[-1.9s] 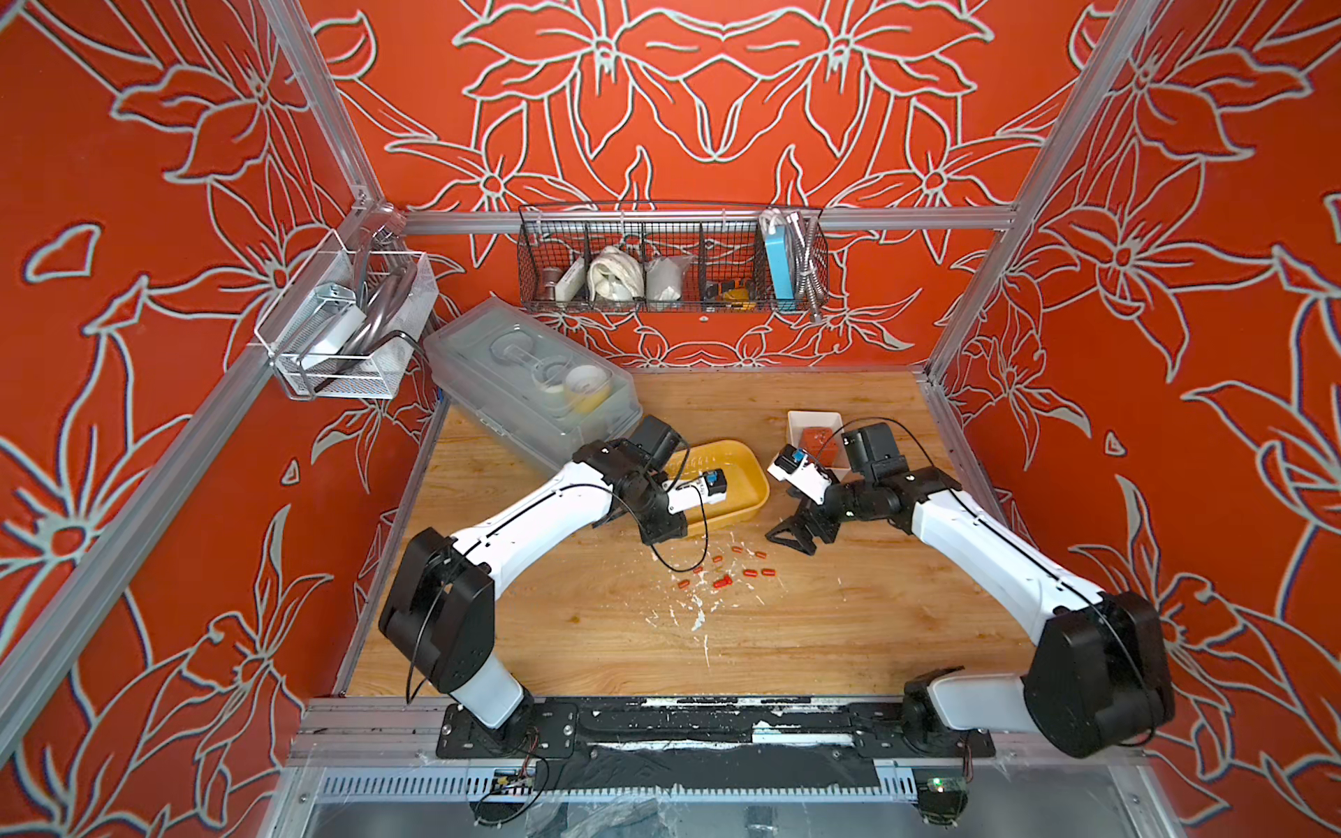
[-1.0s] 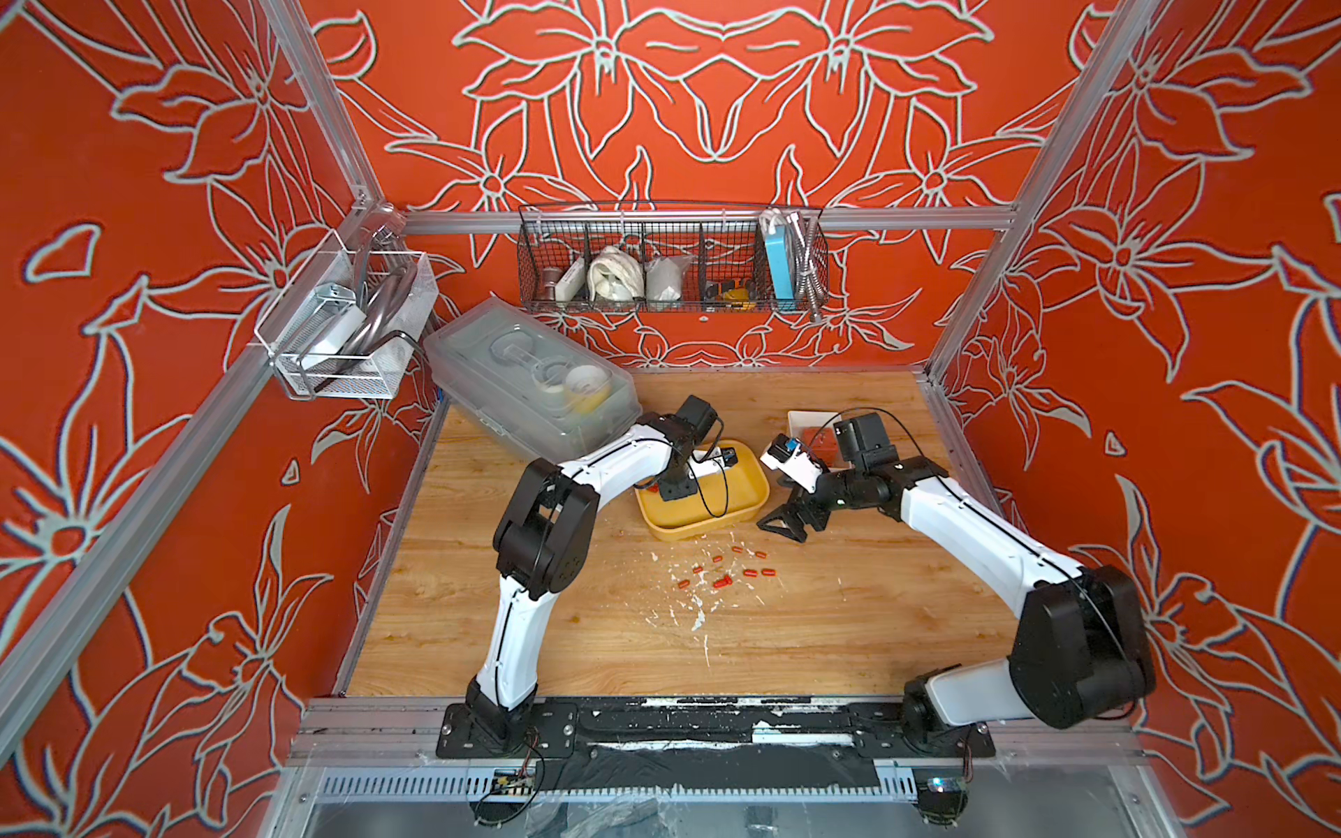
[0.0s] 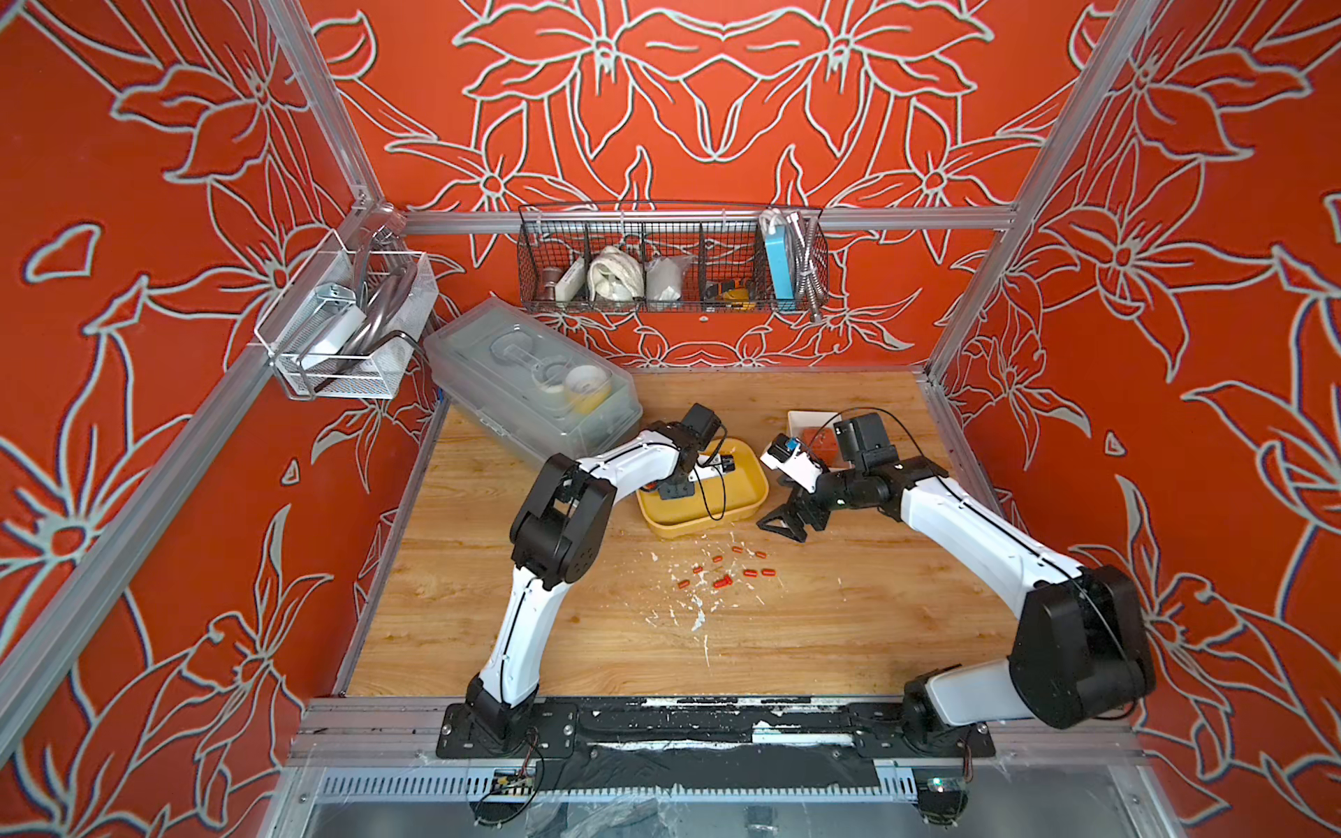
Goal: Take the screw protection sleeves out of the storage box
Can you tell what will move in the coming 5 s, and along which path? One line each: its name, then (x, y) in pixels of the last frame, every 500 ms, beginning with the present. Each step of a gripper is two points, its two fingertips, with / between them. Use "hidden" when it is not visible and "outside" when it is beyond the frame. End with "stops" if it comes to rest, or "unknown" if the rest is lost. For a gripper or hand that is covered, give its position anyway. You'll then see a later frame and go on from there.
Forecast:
robot's left gripper: (669, 471)/(671, 484) (672, 479)/(672, 482) (667, 476)/(669, 488) (661, 477)/(664, 491) (662, 475)/(663, 484) (665, 479)/(666, 481) (673, 474)/(674, 477) (664, 514)/(665, 517) (671, 568)/(672, 570) (687, 556)/(692, 567) (679, 510)/(687, 524)

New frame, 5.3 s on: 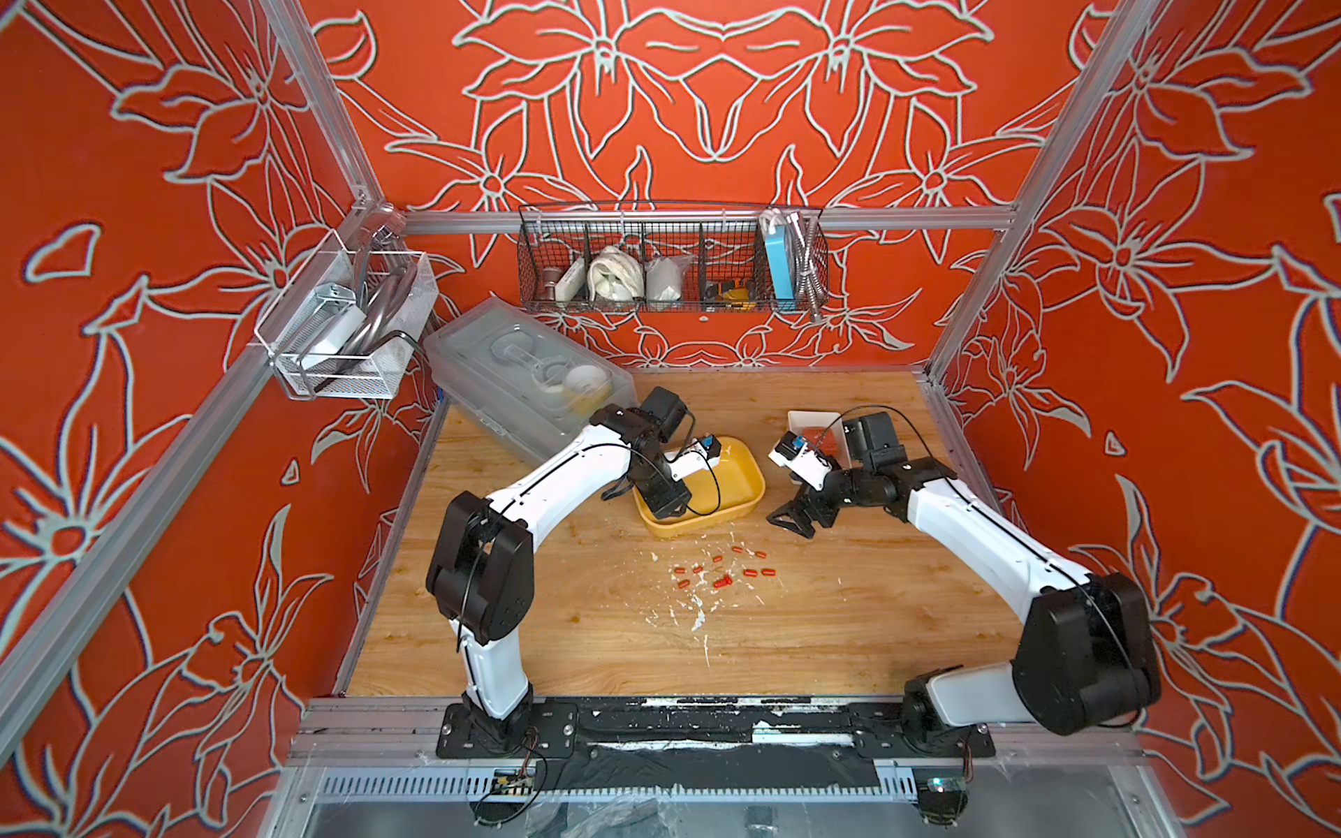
robot's left gripper: (669, 493)/(682, 513) (684, 509)/(697, 533) (655, 497)/(663, 522) (659, 473)/(668, 496) (652, 457)/(660, 477) (647, 455)/(651, 473) (645, 462)/(648, 473) (647, 467)/(647, 470) (648, 465)/(649, 468) (662, 515)/(663, 517) (662, 558)/(665, 564)

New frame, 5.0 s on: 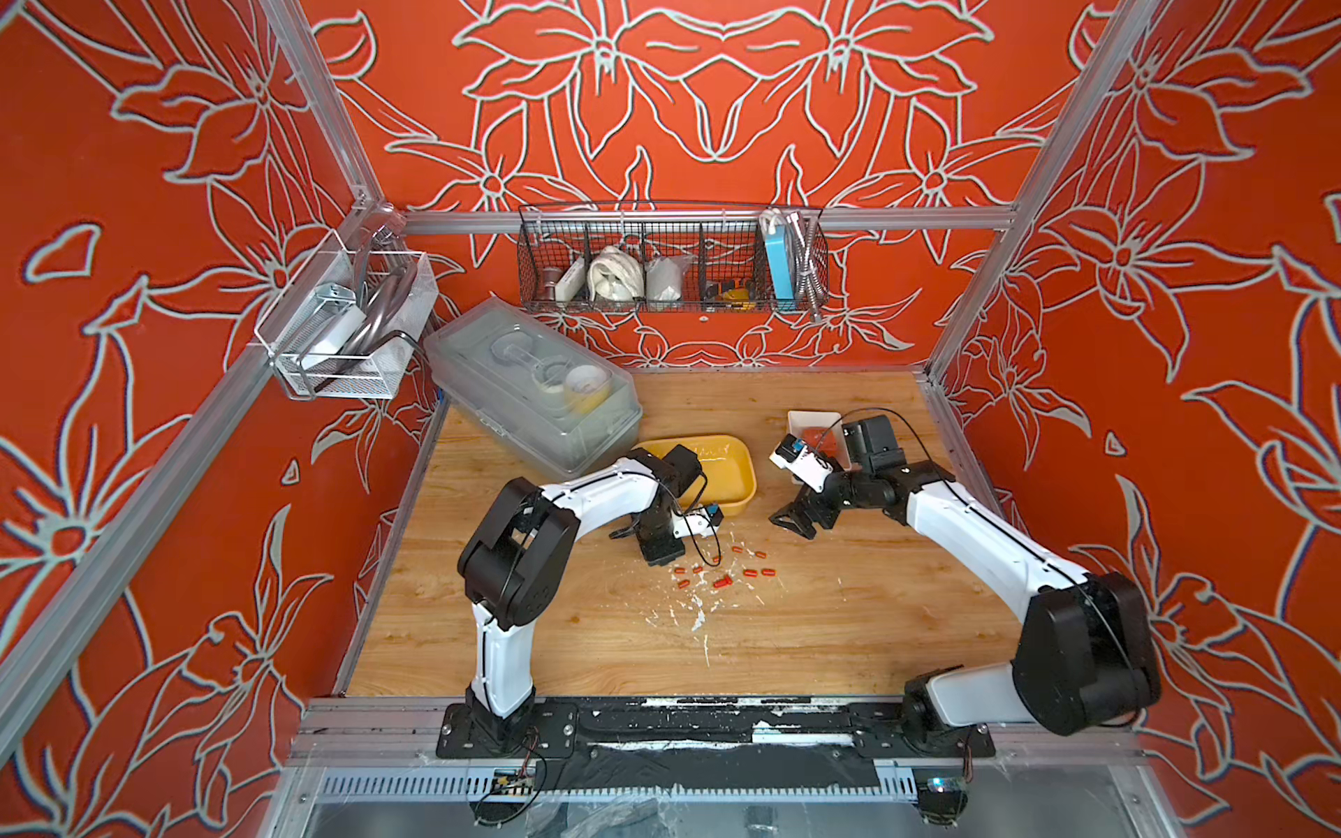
robot's left gripper: (662, 558)/(665, 564) (665, 545)/(672, 560) (671, 486)/(680, 506) (658, 453)/(673, 478) (661, 456)/(672, 478) (657, 456)/(662, 478) (659, 456)/(659, 474) (658, 458)/(655, 475) (654, 464)/(653, 467) (658, 461)/(658, 463) (644, 507)/(645, 509)
robot's right gripper: (774, 517)/(796, 478) (773, 517)/(796, 478) (772, 510)/(794, 470) (747, 492)/(768, 453) (745, 498)/(766, 461) stops

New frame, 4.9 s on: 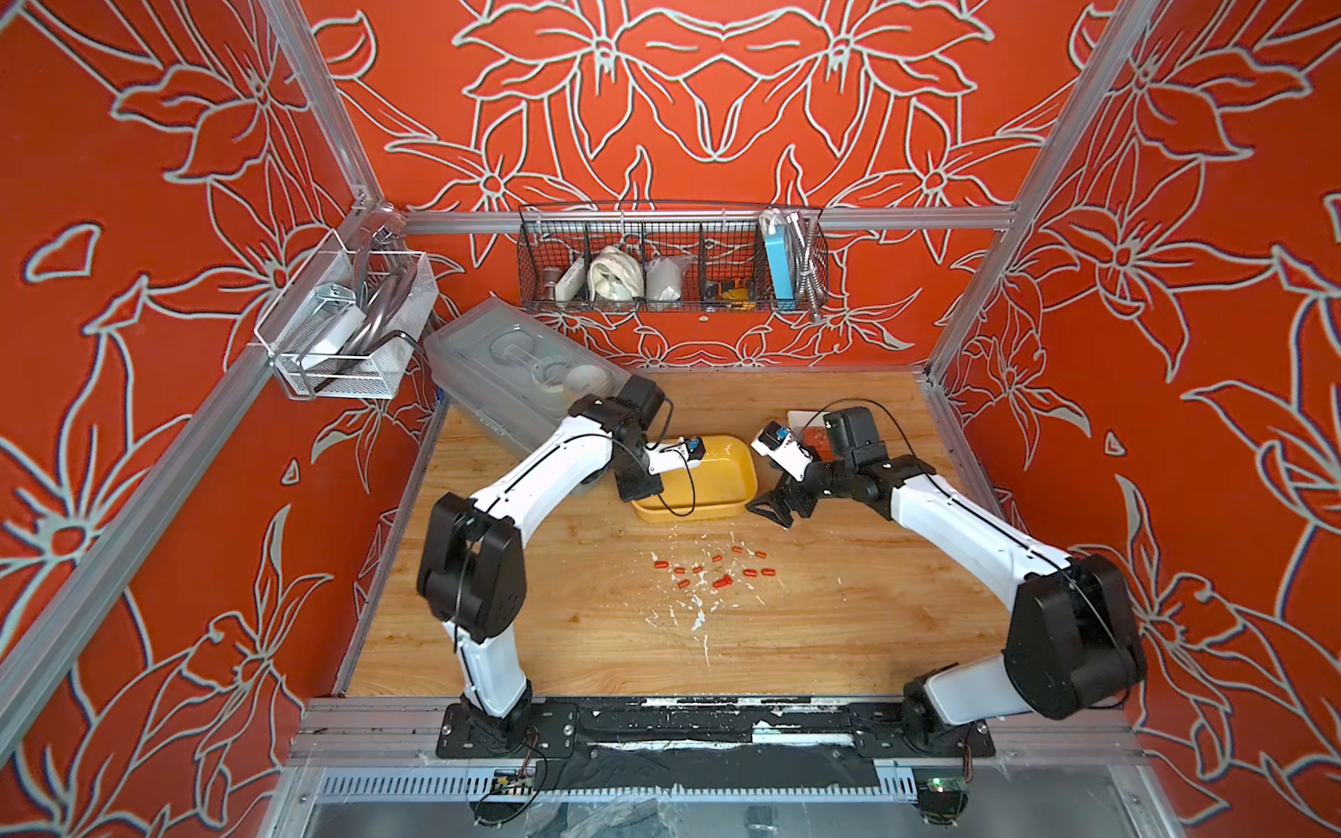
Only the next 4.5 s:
robot's left gripper: (650, 485)/(650, 488) (632, 556)/(633, 559) (638, 554)/(643, 563) (640, 532)/(648, 548) (600, 475)/(621, 499) (521, 451)/(573, 475) (492, 503)/(546, 500) (514, 499)/(563, 494) (529, 500)/(577, 500) (527, 499)/(575, 499)
robot's right gripper: (750, 504)/(771, 466) (754, 502)/(776, 462) (756, 500)/(779, 461) (771, 493)/(798, 452) (816, 461)/(849, 417) (872, 440)/(917, 399) (874, 469)/(930, 454) (847, 495)/(898, 489) stops

